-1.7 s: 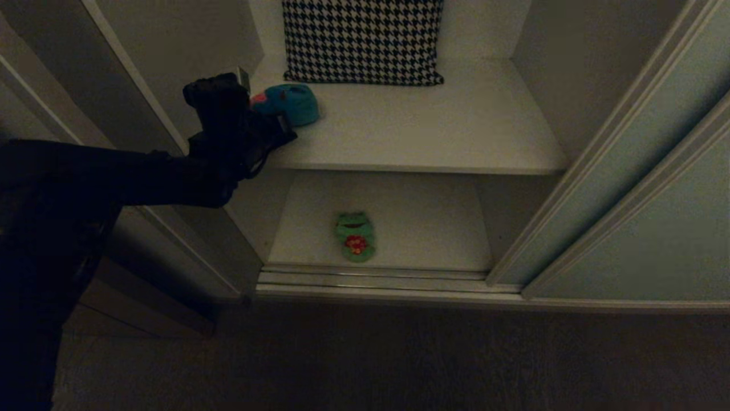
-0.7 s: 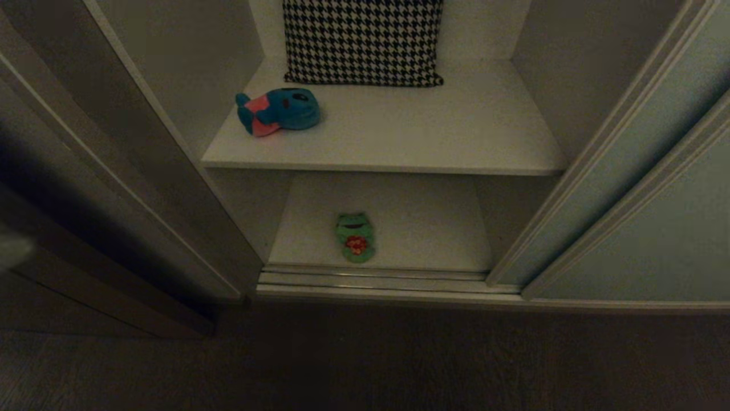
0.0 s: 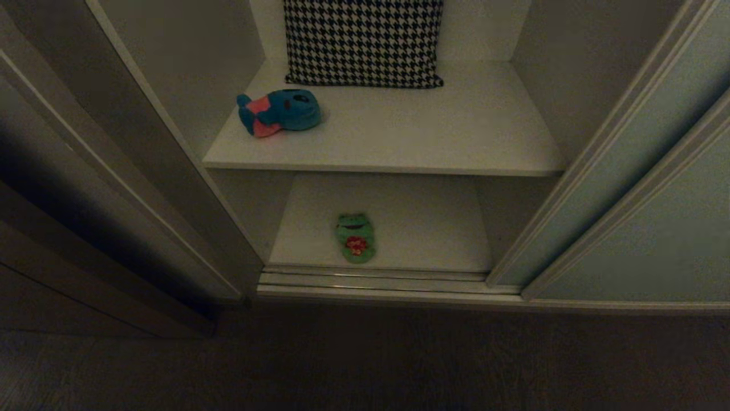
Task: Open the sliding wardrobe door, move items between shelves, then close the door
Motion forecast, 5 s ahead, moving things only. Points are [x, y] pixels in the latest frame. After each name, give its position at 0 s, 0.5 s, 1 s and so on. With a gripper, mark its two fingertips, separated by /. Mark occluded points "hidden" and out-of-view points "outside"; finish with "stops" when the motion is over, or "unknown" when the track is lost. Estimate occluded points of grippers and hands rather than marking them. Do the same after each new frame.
green frog plush toy: [355, 236] [355, 236] [355, 236] [355, 236] [354, 228] [353, 213] [352, 198] [349, 177] [347, 156] [345, 141] [344, 138]

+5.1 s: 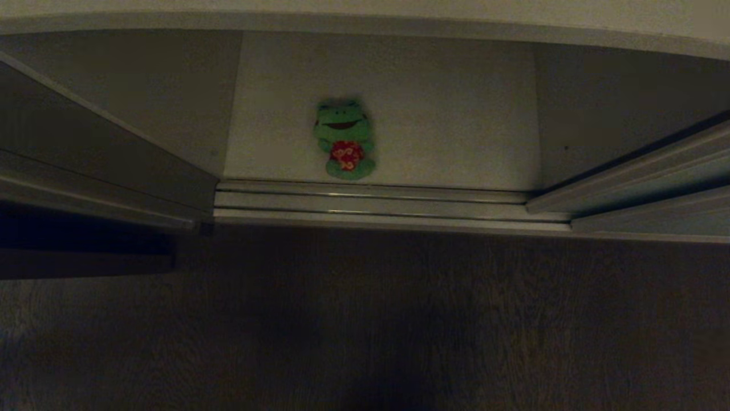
green frog plush toy: [344, 138] [344, 138] [344, 138] [344, 138] [344, 138] [344, 138] [344, 138] [347, 137] [343, 138] [345, 137] [325, 138]
robot's left gripper: outside [128, 352]/[129, 352] [234, 276]/[235, 276] [295, 239]/[296, 239] [299, 198]/[326, 189] [310, 176]/[345, 167] [320, 170]/[358, 165] [324, 164]/[362, 161] [337, 157]/[345, 156] [342, 154]/[346, 154] [320, 151]/[325, 151]

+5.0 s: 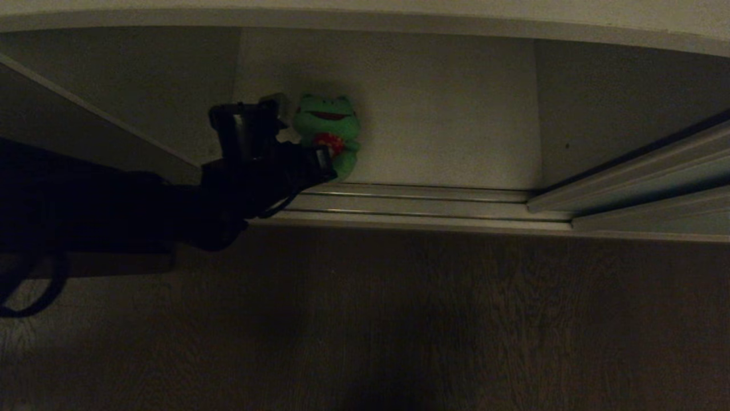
green frog plush toy: [325, 138] [259, 199] [114, 285] [33, 366] [42, 381] [55, 393] stops
robot's left gripper: [320, 151]/[325, 151] [252, 207]/[258, 207] [88, 305]/[96, 305] outside outside outside stops

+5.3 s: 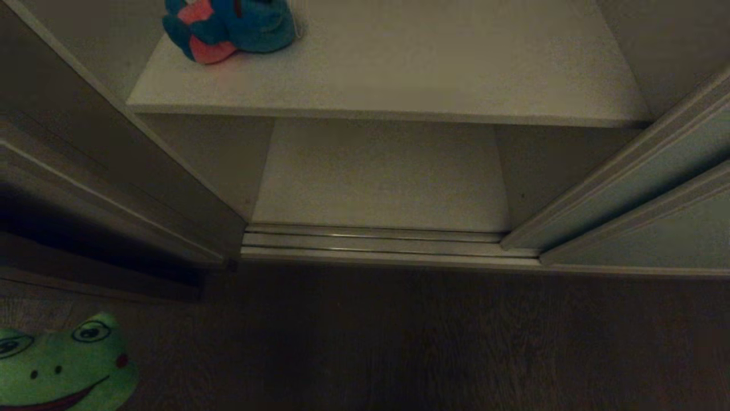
green frog plush toy: [52, 393] [52, 393] [52, 393] [55, 394] [56, 395] [48, 337] [34, 242] [124, 126] [260, 75] [318, 87] [335, 97]
robot's left gripper: outside outside outside outside outside outside outside [80, 121]/[87, 122] [260, 104]/[265, 105] [317, 111]/[322, 111] [333, 121]/[338, 120]

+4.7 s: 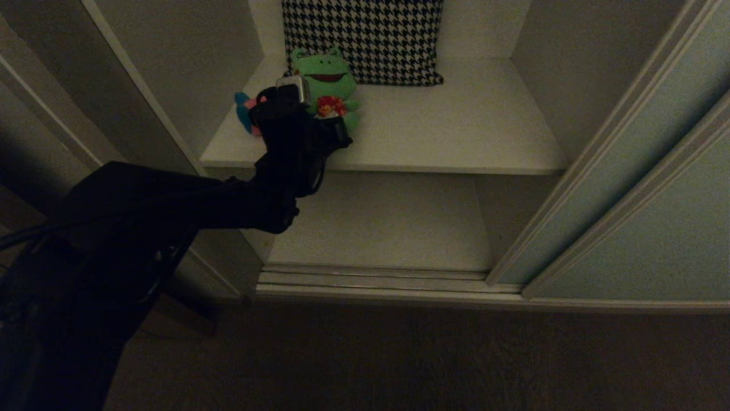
green frog plush toy: [326, 91] [342, 102] [345, 102] [346, 95] [342, 83] [348, 79] [355, 95] [358, 105] [357, 107] stops
robot's left gripper: [322, 112]/[326, 112] [342, 127]/[346, 126] [343, 126]/[348, 125] [342, 116]/[347, 116] [339, 105]/[344, 104] [344, 101]/[349, 101] [351, 120]/[356, 119] [342, 128]/[369, 125] [330, 112]/[371, 106] [313, 73]/[365, 63] [289, 31]/[324, 25]

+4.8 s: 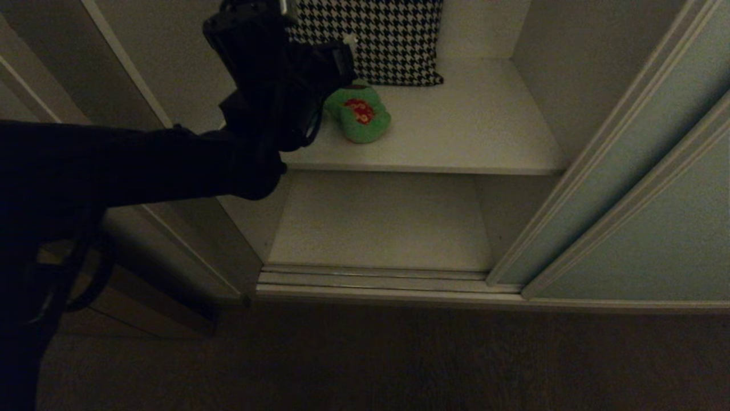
robot's left gripper: [298, 45]/[345, 36] outside [20, 130]/[22, 130] outside outside outside stops

